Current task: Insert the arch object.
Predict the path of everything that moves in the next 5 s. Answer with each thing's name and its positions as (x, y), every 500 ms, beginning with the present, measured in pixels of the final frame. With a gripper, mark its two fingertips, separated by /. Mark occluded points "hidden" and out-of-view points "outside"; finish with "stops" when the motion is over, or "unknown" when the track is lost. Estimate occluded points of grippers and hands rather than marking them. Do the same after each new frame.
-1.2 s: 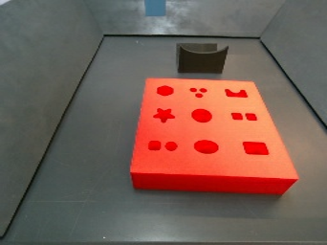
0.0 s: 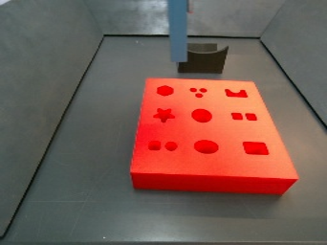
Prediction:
blue arch peg: (178, 27) (193, 35) (210, 44) (223, 52) (234, 61) (239, 62) (245, 63) (246, 65) (243, 68) (241, 73) (240, 80)
gripper: (191, 8)/(163, 11) (211, 22)/(183, 22) (224, 37)/(199, 34) (242, 52)/(220, 47) (250, 61)/(232, 53) (249, 63)/(237, 54) (255, 64)/(246, 54) (252, 68)/(247, 58) (248, 70)/(245, 60) (246, 72)/(243, 61) (245, 82)/(241, 71)

